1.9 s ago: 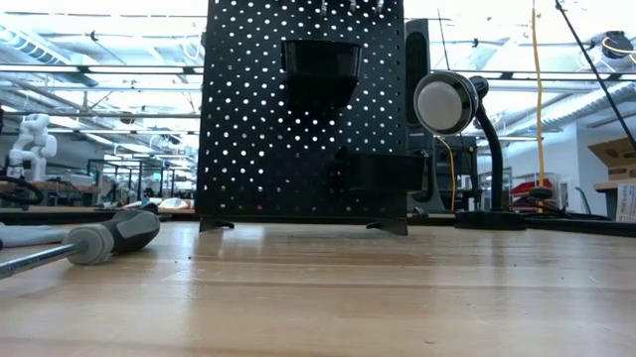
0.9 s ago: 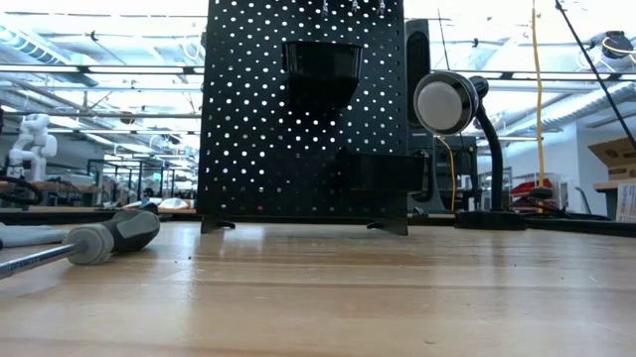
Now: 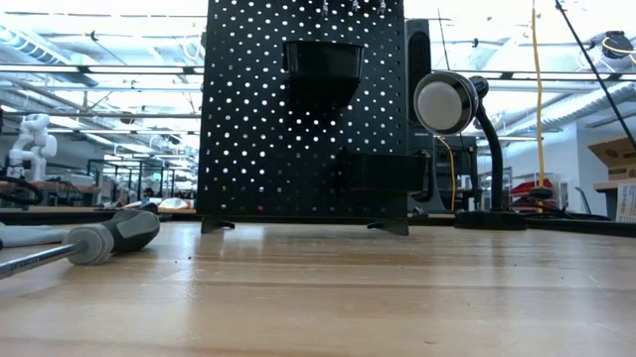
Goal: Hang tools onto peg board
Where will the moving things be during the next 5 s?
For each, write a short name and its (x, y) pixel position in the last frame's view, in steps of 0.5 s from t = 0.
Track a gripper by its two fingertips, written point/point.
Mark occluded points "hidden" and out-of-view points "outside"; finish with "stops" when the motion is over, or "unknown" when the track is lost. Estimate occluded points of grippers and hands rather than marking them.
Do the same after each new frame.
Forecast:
black pegboard: (305, 110) (305, 110) (304, 110) (306, 110) (314, 112) (314, 112) (314, 112) (321, 112) (328, 112) stops

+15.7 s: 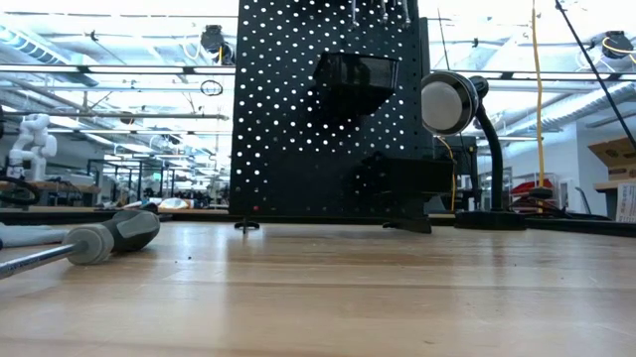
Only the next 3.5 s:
black pegboard: (329, 112) (317, 112) stops
robot's left gripper: outside outside outside outside outside outside outside (206, 25)/outside
robot's right gripper: outside outside outside outside outside outside outside/(328, 10) (281, 54)/(314, 90)

